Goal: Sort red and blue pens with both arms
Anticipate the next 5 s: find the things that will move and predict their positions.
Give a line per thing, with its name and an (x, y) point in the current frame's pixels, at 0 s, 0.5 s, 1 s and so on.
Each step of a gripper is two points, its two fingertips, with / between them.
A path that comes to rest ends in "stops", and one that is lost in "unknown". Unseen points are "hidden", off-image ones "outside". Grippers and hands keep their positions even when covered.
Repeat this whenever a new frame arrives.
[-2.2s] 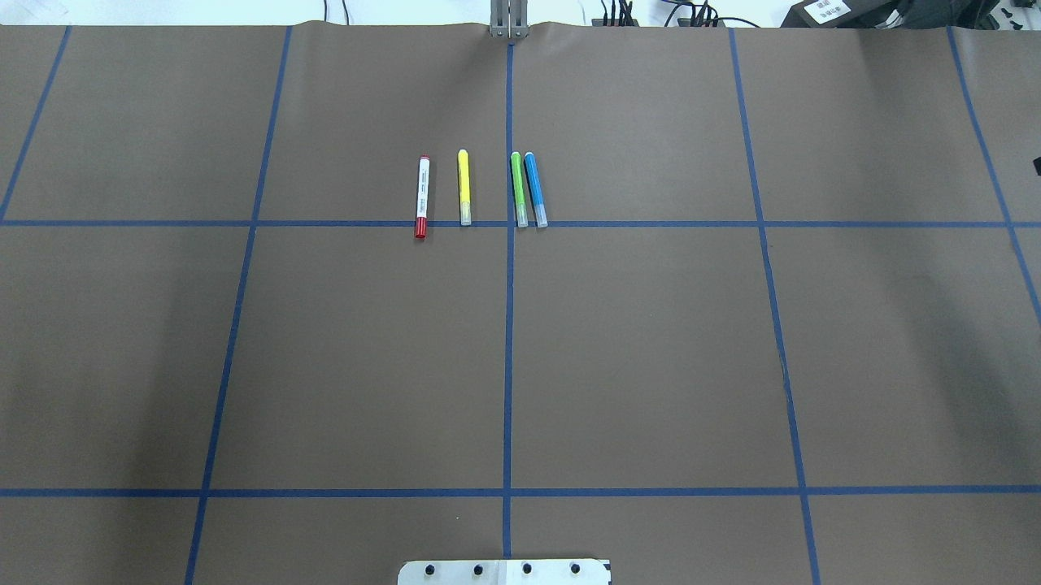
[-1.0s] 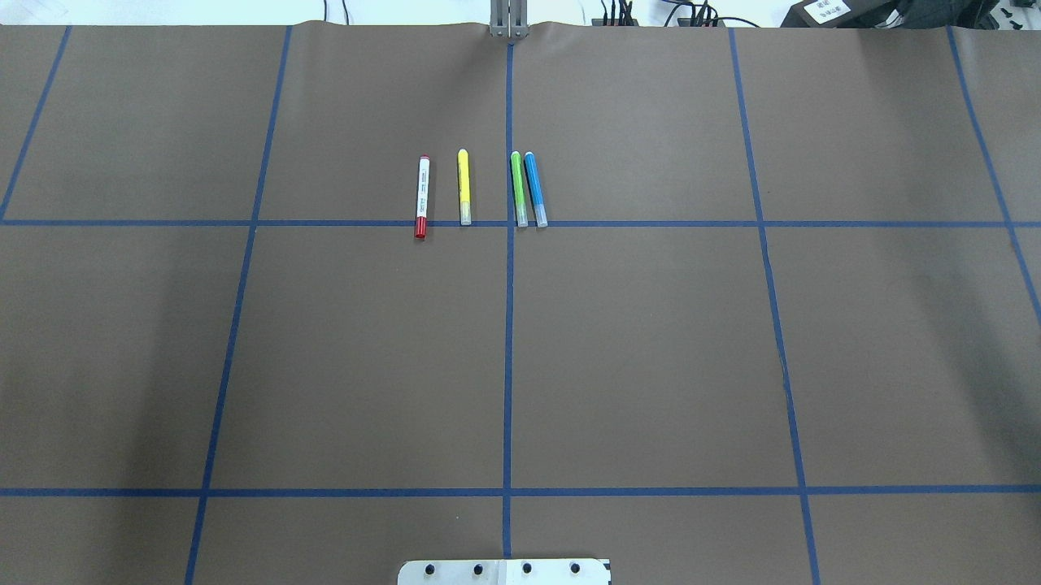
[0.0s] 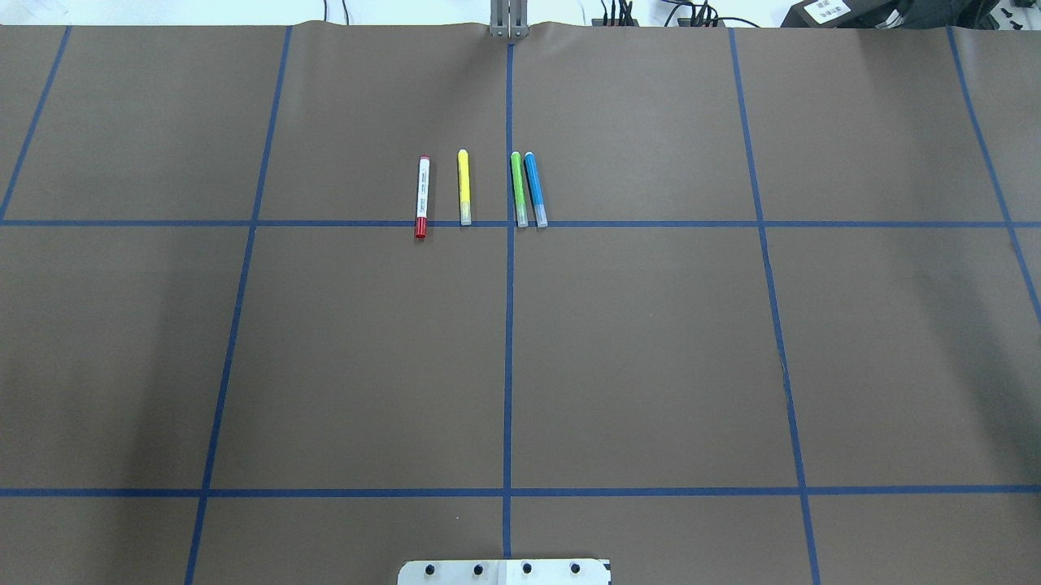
robot's right gripper: outside outside outside (1004, 206)/outside (836, 200)/(894, 201) (662, 229)/(722, 228) (587, 203)/(644, 204) (553, 184)/(602, 185) (532, 176)/(573, 178) (529, 187)/(567, 189) (530, 194)/(562, 194)

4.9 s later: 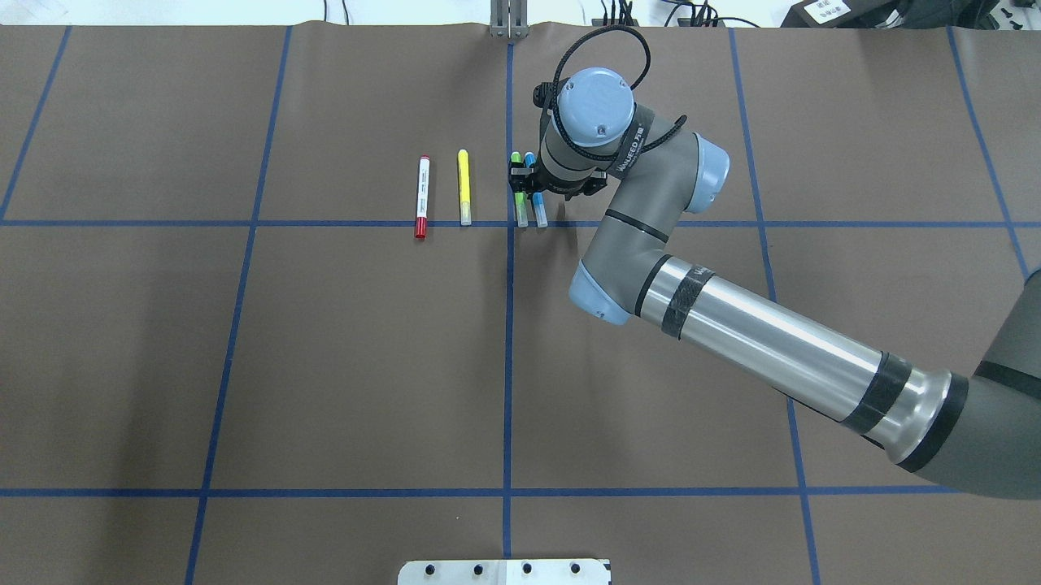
blue pen: (535, 190) (535, 190) (537, 190) (542, 189) (549, 178) (562, 156) (636, 153) (743, 161) hidden hidden hidden
robot's left gripper: outside outside outside outside outside outside outside (78, 123)/(138, 117) (192, 106)/(251, 97) (253, 106)/(311, 99) (316, 118)/(374, 115)
robot's right gripper: (530, 194)/(563, 194) (530, 198)/(558, 197) (532, 200)/(557, 199) (539, 201)/(552, 200) (541, 196)/(551, 196) (559, 168)/(569, 168) (627, 167)/(637, 167) (730, 178)/(742, 179) (883, 185)/(896, 187) outside outside

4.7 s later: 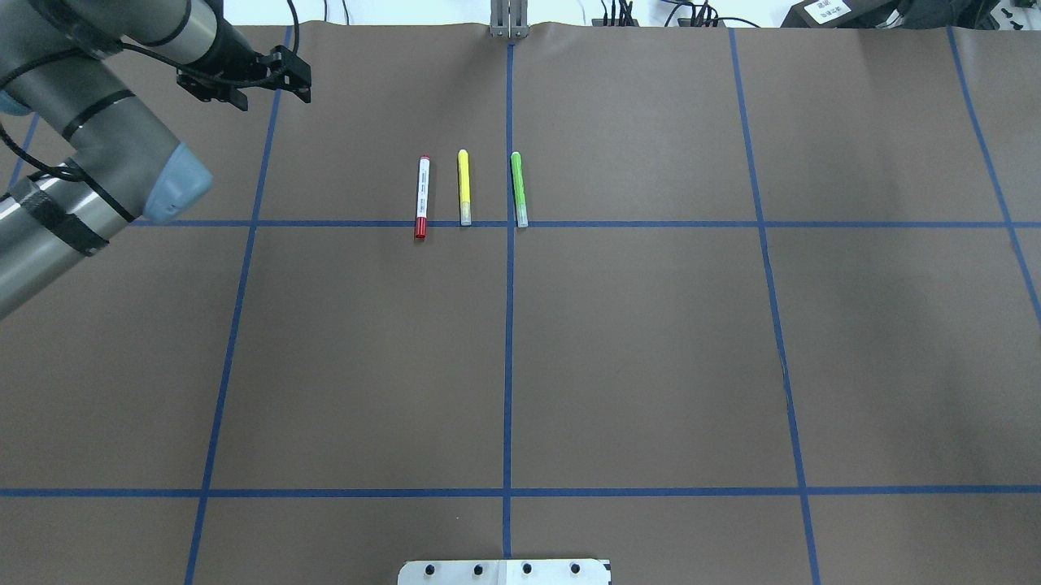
robot's left gripper: (273, 112)/(331, 107) (335, 119)/(392, 115) (352, 123)/(409, 118) (360, 121)/(417, 116) (363, 119)/(420, 113) (365, 117)/(422, 111) (363, 118)/(420, 112) stops

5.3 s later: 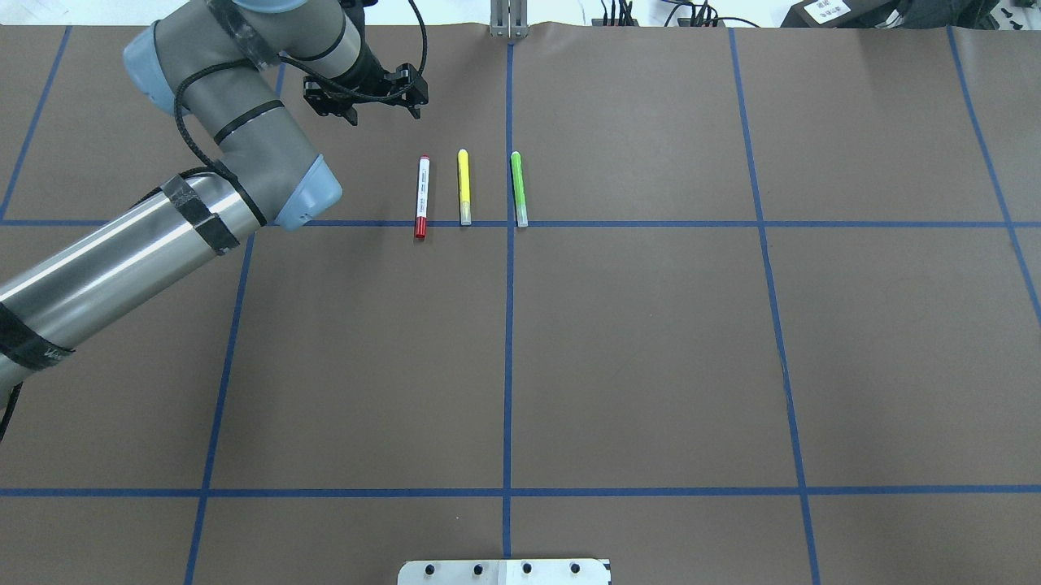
robot's left gripper: (357, 119)/(414, 113) (356, 118)/(413, 112) (356, 118)/(413, 112) (355, 119)/(412, 113) (357, 128)/(413, 120) (371, 152)/(427, 145) (389, 181)/(440, 176) (396, 193)/(442, 190) (402, 196)/(440, 194) (415, 197)/(434, 196) (421, 197)/(434, 196)
robot's right gripper: outside outside outside outside outside outside outside outside (1039, 102)/outside (998, 74)/outside (985, 57)/outside

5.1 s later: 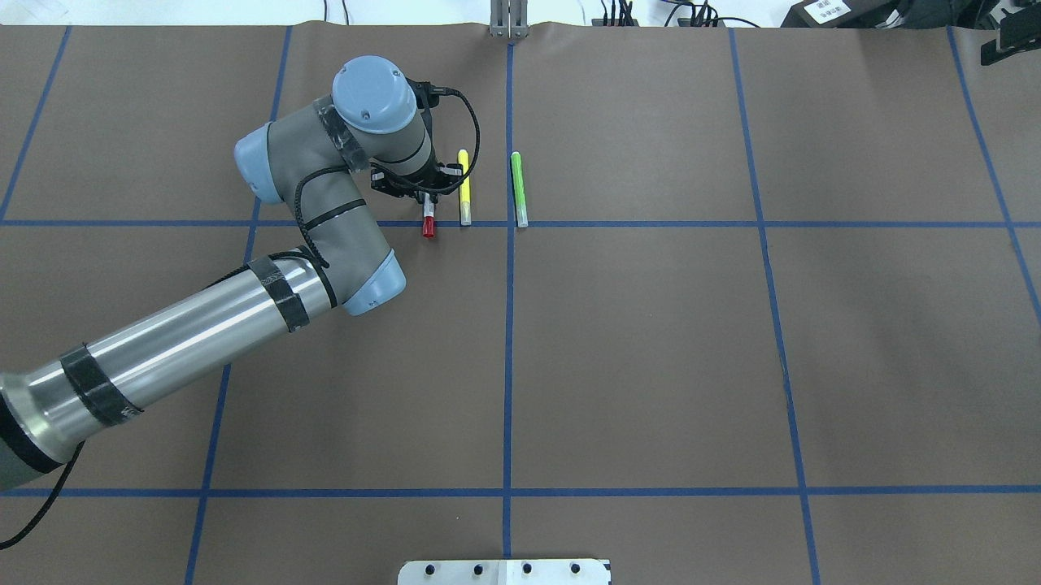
white pen with red cap: (429, 195) (421, 176) (413, 157) (405, 138) (266, 119) hidden hidden hidden hidden hidden hidden
robot's left gripper: (421, 197)/(434, 196) (419, 199)/(434, 198) (425, 197)/(434, 196) (400, 143)/(410, 142) (262, 119)/(273, 117) (25, 126)/(36, 123) outside outside outside outside outside
robot's right gripper: (985, 56)/outside (979, 58)/outside (976, 60)/outside (965, 48)/(1038, 51) (951, 54)/(1023, 57) (946, 75)/(1017, 78) (1000, 111)/outside (1006, 114)/outside stops

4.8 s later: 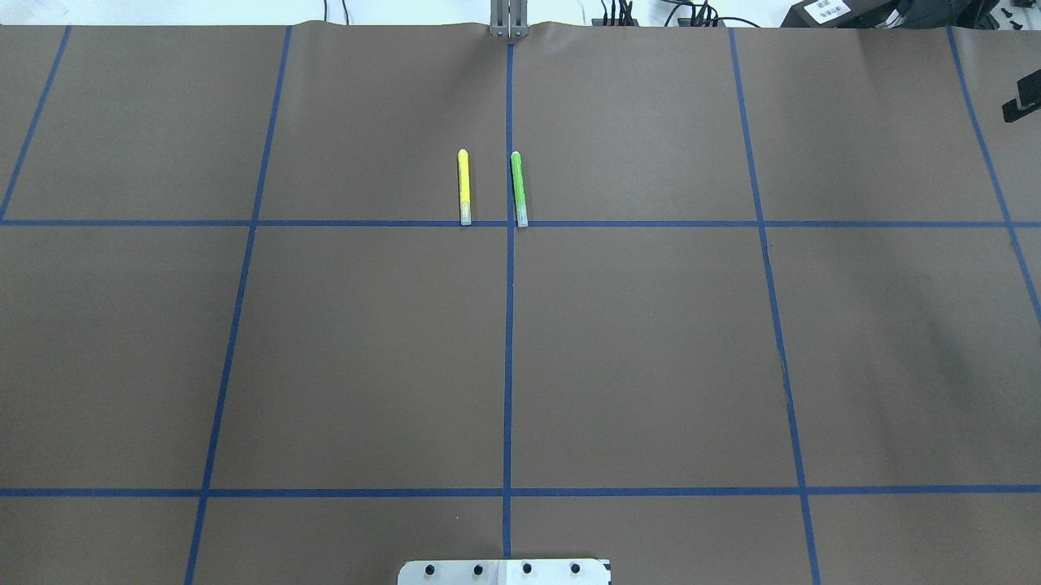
robot's right gripper: (1007, 116)/outside (1010, 123)/outside (1011, 128)/outside (1011, 132)/outside (1013, 135)/outside stops

